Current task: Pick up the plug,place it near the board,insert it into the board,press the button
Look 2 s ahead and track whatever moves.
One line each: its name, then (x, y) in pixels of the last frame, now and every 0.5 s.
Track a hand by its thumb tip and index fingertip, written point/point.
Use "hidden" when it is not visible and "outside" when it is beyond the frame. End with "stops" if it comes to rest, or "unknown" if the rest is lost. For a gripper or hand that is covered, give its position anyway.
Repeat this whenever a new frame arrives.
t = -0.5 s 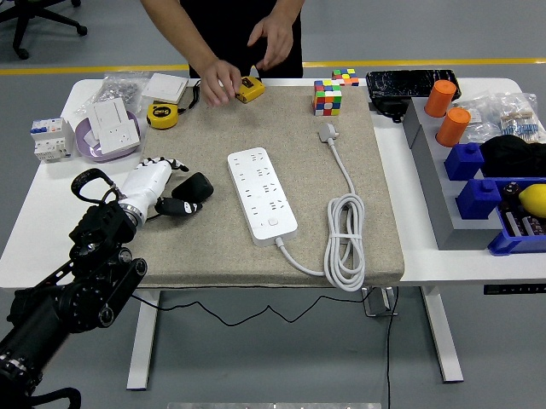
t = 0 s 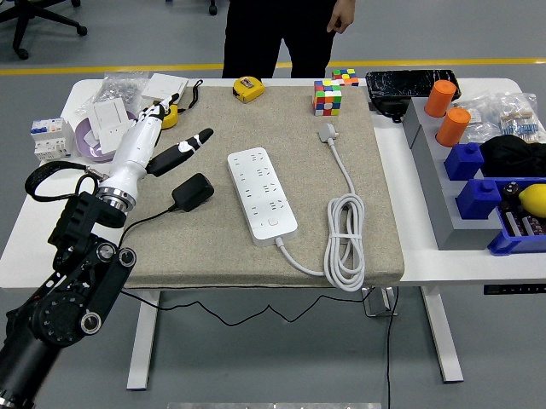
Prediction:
white and black robot hand: (211, 131)/(177, 96) (94, 94)/(98, 61) (2, 84)/(52, 65) (0, 117)/(48, 64) (0, 124)/(49, 72)

